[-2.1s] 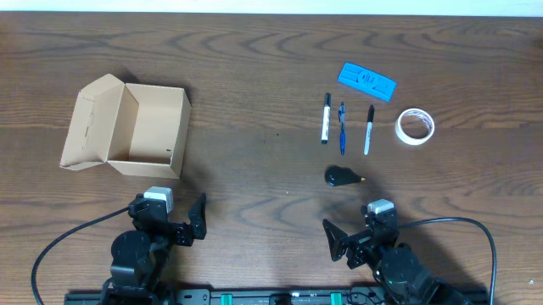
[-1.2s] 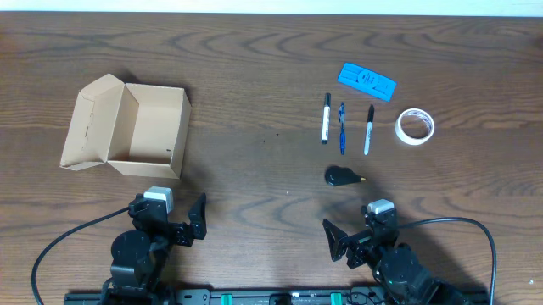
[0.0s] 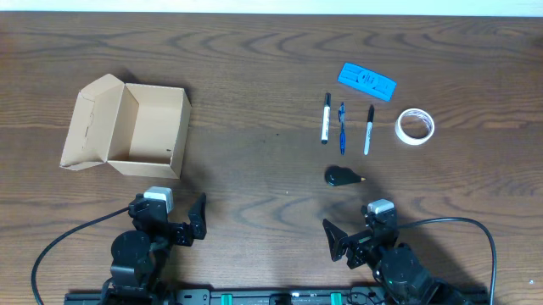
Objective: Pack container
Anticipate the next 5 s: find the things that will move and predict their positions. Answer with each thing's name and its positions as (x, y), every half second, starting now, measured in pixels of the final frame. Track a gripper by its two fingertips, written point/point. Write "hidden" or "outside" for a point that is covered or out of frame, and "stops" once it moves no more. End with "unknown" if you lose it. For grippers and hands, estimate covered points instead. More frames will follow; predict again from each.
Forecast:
open cardboard box: (127, 127) (127, 127) (127, 127) (127, 127) (127, 127) (127, 127) (127, 127) (132, 128) (195, 84) (257, 112) (253, 117)
robot's left gripper: (164, 190)/(204, 196) (168, 191)/(207, 198) (156, 178)/(199, 183) (138, 126)/(187, 127) (153, 117)/(196, 120) (164, 127)/(203, 131) (181, 133)/(191, 134) (187, 133)/(188, 133) (234, 127)/(234, 128) (257, 160)/(257, 161) (249, 151)/(249, 152)

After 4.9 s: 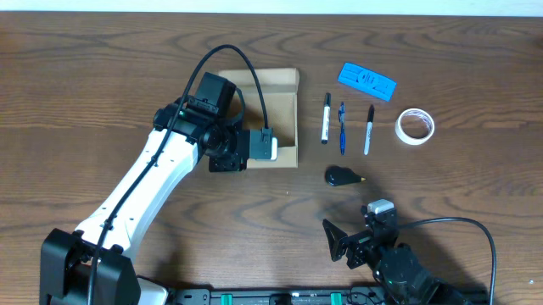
open cardboard box: (253, 119) (255, 113) (249, 117) (249, 123) (250, 130) (250, 132) (250, 132) (250, 132) (246, 130) (250, 124) (251, 127)
robot's left gripper: (250, 153)/(250, 154) (254, 154)/(254, 155) (252, 152)/(252, 155) (251, 136)/(252, 175) (243, 132)/(257, 171) (188, 132)/(229, 143) (180, 151)/(221, 148) (200, 150)/(213, 148) (208, 150)/(209, 150) (212, 142)/(212, 142) (200, 141)/(226, 142)

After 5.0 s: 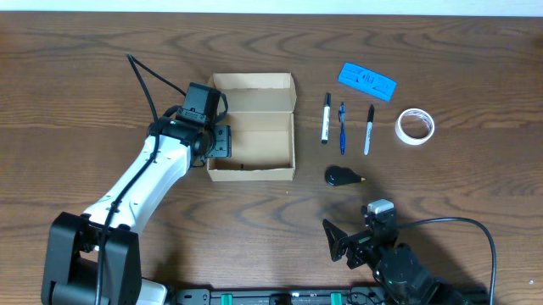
robot's left gripper: (200, 141)/(226, 142) (191, 140)/(231, 142) (184, 137)/(226, 156) (173, 167)/(214, 193) stops
robot's right gripper: (325, 222)/(361, 209) (325, 222)/(361, 209) (325, 222)/(361, 209) (325, 222)/(361, 209) (325, 221)/(360, 209) (321, 221)/(352, 215) (326, 227)/(361, 218) (331, 206)/(372, 195) (343, 167)/(391, 158) (364, 110)/(411, 98) (364, 67)/(406, 52)

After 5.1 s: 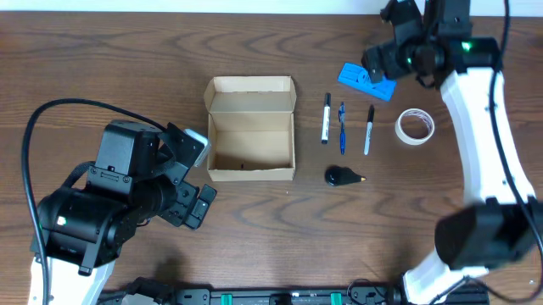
blue rectangular eraser: (367, 81) (367, 81) (367, 81) (367, 81) (367, 81) (367, 81) (367, 82) (367, 82) (365, 60) (326, 48) (265, 73)
robot's right gripper: (362, 59)/(403, 42) (371, 44)/(405, 24) (360, 66)/(387, 44) (358, 78)/(380, 53) (351, 85)/(372, 60) (349, 89)/(367, 66) (351, 83)/(361, 70) (352, 81)/(362, 69) (355, 61)/(368, 50) (306, 38)/(318, 23) (237, 89)/(243, 70)

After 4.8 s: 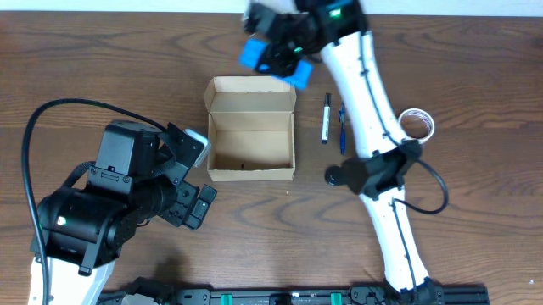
blue rectangular eraser: (276, 64) (250, 87) (254, 111) (254, 134) (251, 142) (248, 147) (246, 150) (245, 153) (246, 154) (247, 159) (247, 162)
robot's right gripper: (255, 70)/(264, 52) (228, 100)/(234, 81) (237, 118)/(242, 98) (236, 147)/(239, 126) (235, 149)/(236, 129) (232, 157)/(233, 138) (232, 160)/(233, 142) (231, 163)/(231, 145) (232, 166)/(232, 148) (232, 171)/(232, 145) (234, 165)/(235, 138)

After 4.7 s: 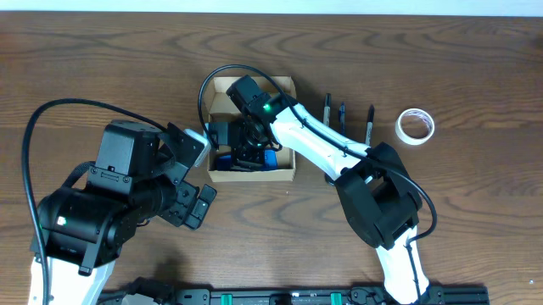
robot's right gripper: (232, 171)/(233, 147) (237, 143)/(240, 111) (329, 85)/(353, 60) (386, 99)/(415, 89) (384, 122)/(411, 120) (387, 127)/(411, 127) (389, 127)/(408, 127) (392, 124)/(406, 124) (399, 125)/(404, 125) (398, 125)/(399, 125) (355, 68)/(356, 68)

